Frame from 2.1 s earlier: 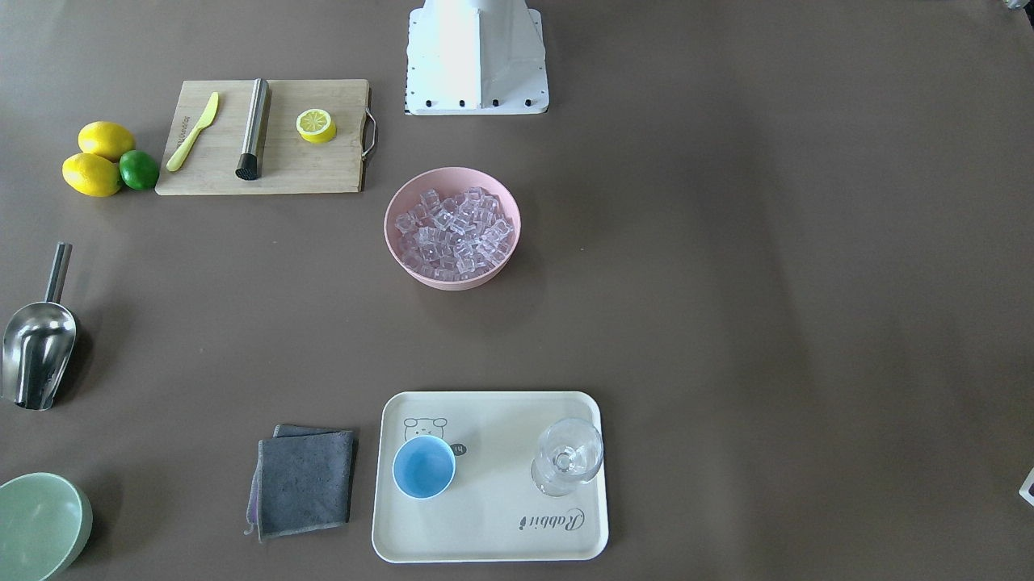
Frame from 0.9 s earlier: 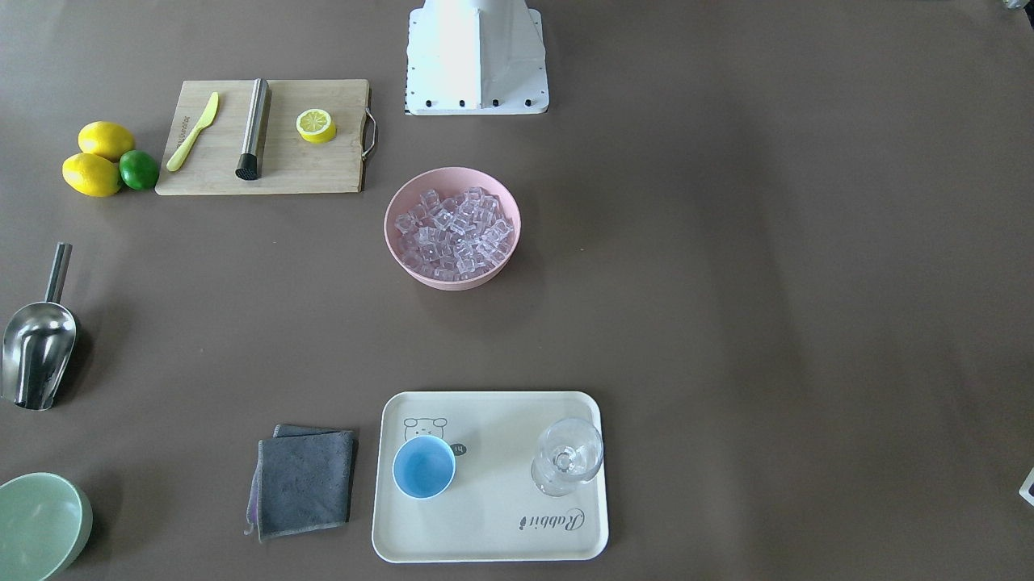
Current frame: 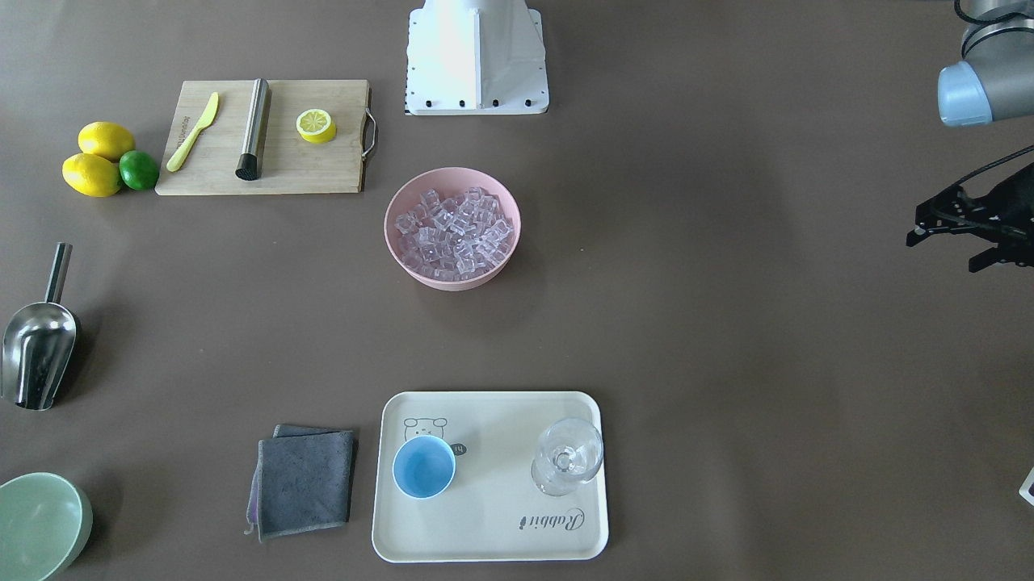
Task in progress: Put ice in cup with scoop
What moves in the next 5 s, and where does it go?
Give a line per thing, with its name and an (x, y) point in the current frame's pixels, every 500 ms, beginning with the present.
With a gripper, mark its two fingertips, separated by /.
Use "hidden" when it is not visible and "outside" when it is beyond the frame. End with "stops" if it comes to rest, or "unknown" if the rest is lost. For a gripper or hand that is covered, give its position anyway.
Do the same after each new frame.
metal scoop: (42, 339) (42, 339) (42, 339) (42, 339) (36, 339) (58, 326) (80, 313) (134, 285) (193, 254) (234, 233) (271, 214)
robot's left gripper: (974, 264)/(916, 241) (861, 275)/(805, 242) (749, 258)/(702, 218) (671, 246)/(635, 204) (595, 243)/(568, 199) (561, 244)/(541, 197) (537, 262)/(527, 215) (528, 269)/(519, 222) (518, 268)/(507, 220) stops
robot's right gripper: outside (61, 280)/(3, 275) (86, 280)/(28, 276) (94, 278)/(38, 275) (78, 280)/(59, 279) (82, 271)/(68, 271) (105, 257)/(90, 261) (120, 252)/(105, 261) (137, 241)/(126, 253) (159, 212)/(154, 226) (185, 192)/(183, 206)

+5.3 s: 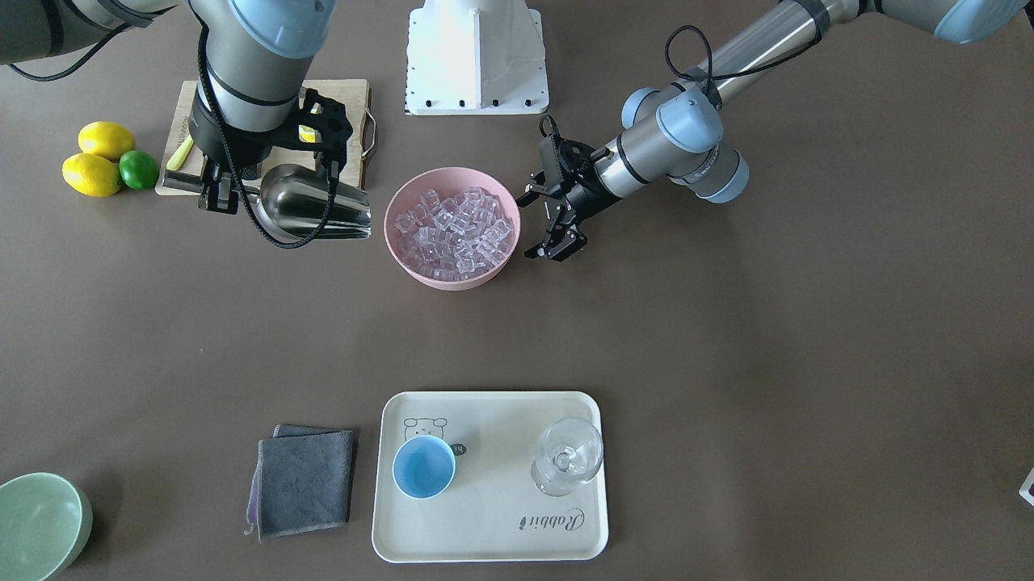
metal scoop: (294, 202) (317, 197) (334, 199) (350, 202) (359, 208) (377, 218) (395, 228) (410, 232) (425, 235) (420, 238) (416, 236)
cluster of clear ice cubes: (443, 234) (443, 234) (443, 234) (443, 234) (443, 234) (448, 236) (453, 237) (460, 239) stops
robot's right gripper: (212, 191)/(211, 206) (237, 185)/(238, 200) (267, 174)/(267, 189) (274, 178)/(275, 193) (285, 187)/(285, 201) (301, 201)/(300, 215) (327, 207)/(327, 220) (355, 206)/(355, 219) (361, 221)/(360, 233) (348, 225)/(346, 236) (357, 232)/(354, 242)

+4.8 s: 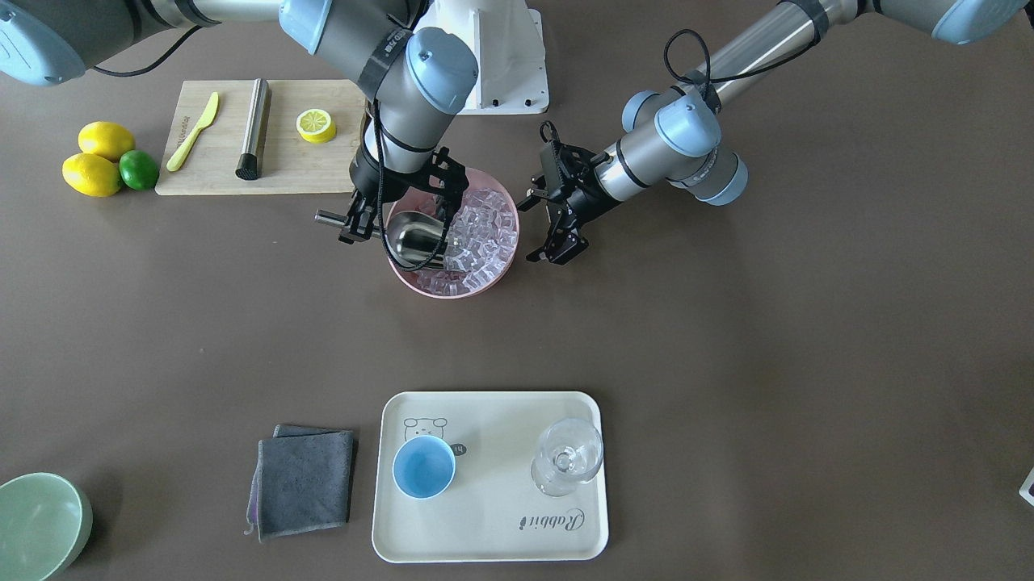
metal scoop: (414, 240) (419, 231) (424, 222) (427, 213) (417, 212) (407, 210) (375, 249) (334, 307) (320, 351) (333, 380) (356, 400)
clear ice cube: (502, 255) (513, 265) (525, 275) (535, 284) stops
clear ice cube: (507, 237) (528, 246) (549, 255) (569, 263) stops
cluster of clear ice cubes: (462, 247) (466, 239) (470, 231) (472, 224) (447, 218) (422, 212) (385, 251) (342, 312) (331, 360) (347, 395) (373, 420)
robot's left gripper: (526, 262)/(516, 215) (525, 262)/(516, 215) (525, 261)/(515, 215) (524, 261)/(515, 215) (523, 261)/(514, 214) (524, 261)/(514, 215) (524, 261)/(514, 215) (525, 262)/(515, 216) (534, 270)/(523, 223) (550, 281)/(535, 233) (580, 289)/(559, 241)
robot's right gripper: (350, 229)/(347, 239) (360, 230)/(356, 240) (356, 216)/(352, 226) (363, 210)/(359, 220) (368, 200)/(363, 210) (357, 202)/(351, 212) (322, 227)/(314, 237) (281, 266)/(269, 276) (279, 283)/(264, 292) (290, 302)/(274, 312) (299, 320)/(283, 331)

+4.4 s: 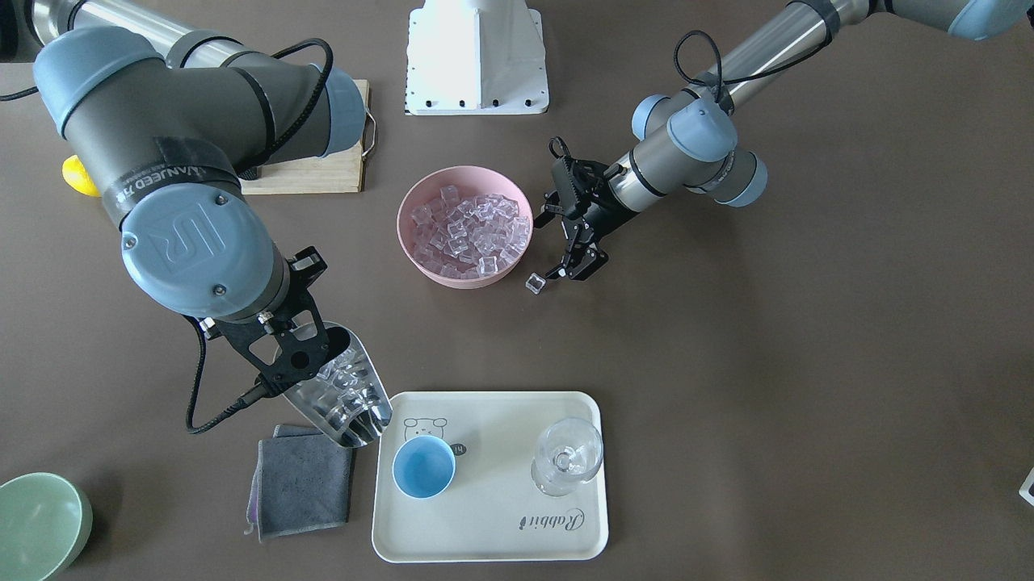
metal scoop: (328, 376) (351, 396) (374, 415) (370, 415) (362, 410) (354, 405) (229, 371) (96, 335) (2, 310) stops
cluster of clear ice cubes: (341, 389) (367, 414) (394, 439) (413, 463) (427, 477) (437, 481) stops
robot's left gripper: (546, 280)/(532, 232) (571, 286)/(551, 238) (620, 295)/(592, 248) (671, 307)/(634, 263) (818, 328)/(758, 292) (954, 310)/(880, 284) outside/(978, 235) outside outside stops
robot's right gripper: (287, 296)/(271, 305) (297, 317)/(281, 328) (310, 328)/(295, 339) (304, 329)/(290, 341) (296, 326)/(281, 338) (285, 322)/(271, 334) (166, 292)/(149, 304) (44, 259)/(23, 266) outside outside (40, 257)/(26, 257)

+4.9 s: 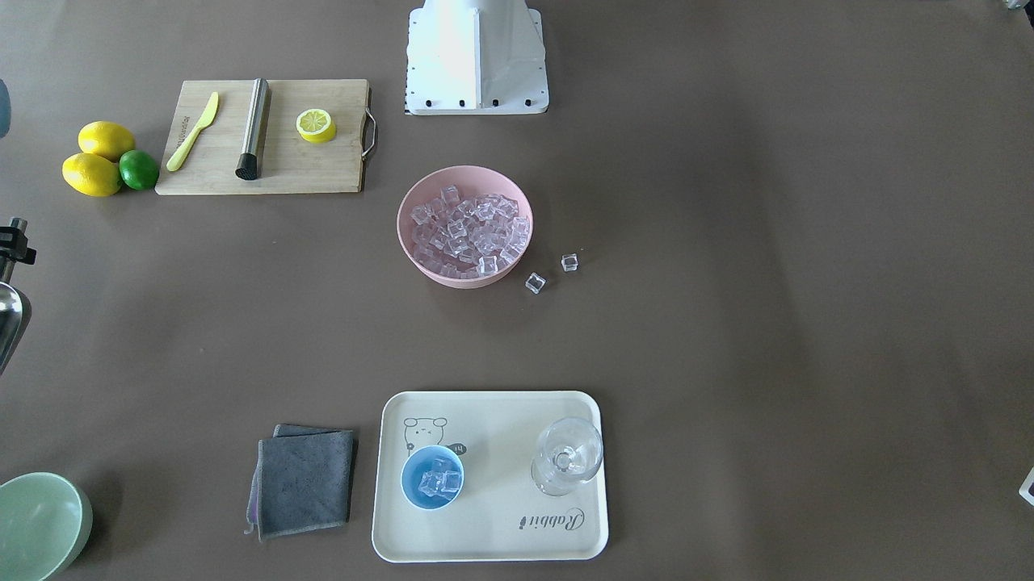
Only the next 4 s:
metal scoop: (3, 313) (16, 316) (28, 318) (33, 323) stops
robot's right gripper: (33, 258)/(19, 258) (57, 255)/(43, 255) (62, 254)/(49, 254) (68, 259)/(55, 259) (79, 262)/(45, 262) (91, 267)/(30, 270) outside outside outside

